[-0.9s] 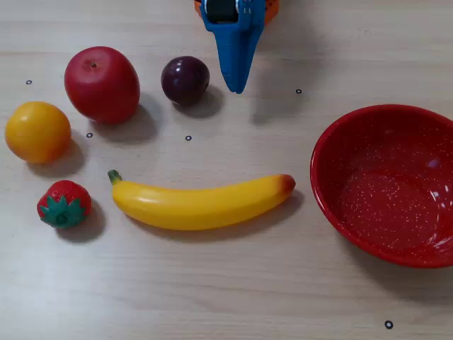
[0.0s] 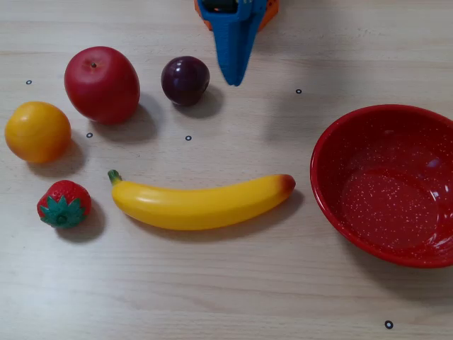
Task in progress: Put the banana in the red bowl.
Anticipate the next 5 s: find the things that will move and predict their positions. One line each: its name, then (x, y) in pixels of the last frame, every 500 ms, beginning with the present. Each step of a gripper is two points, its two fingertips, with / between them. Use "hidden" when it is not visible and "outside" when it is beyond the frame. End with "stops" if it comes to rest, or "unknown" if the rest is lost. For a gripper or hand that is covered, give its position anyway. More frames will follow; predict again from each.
yellow banana: (200, 205) (200, 205) (200, 205) (200, 204) (201, 197) (199, 163) (232, 153) (290, 165) (347, 178) (378, 195) (368, 183)
blue robot gripper: (231, 84)/(237, 85) (213, 136)/(219, 133) (191, 203)/(196, 175) (195, 238)/(199, 180) (195, 232)/(199, 182) (177, 196)/(189, 154) (220, 187)/(225, 145) (306, 199)/(294, 153) (393, 211)/(363, 162) (396, 147)/(381, 123) (344, 74)/(341, 65)

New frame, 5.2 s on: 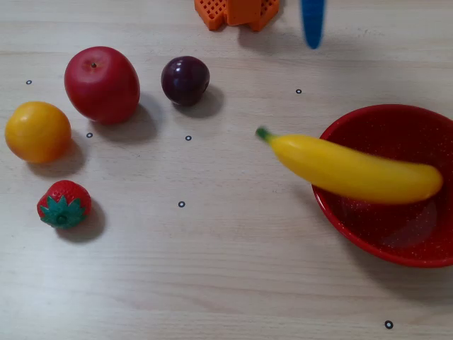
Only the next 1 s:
yellow banana: (354, 171) (358, 179) (363, 188)
blue robot gripper: (314, 47)/(313, 40) (278, 67)/(281, 64) (243, 86)/(249, 87)

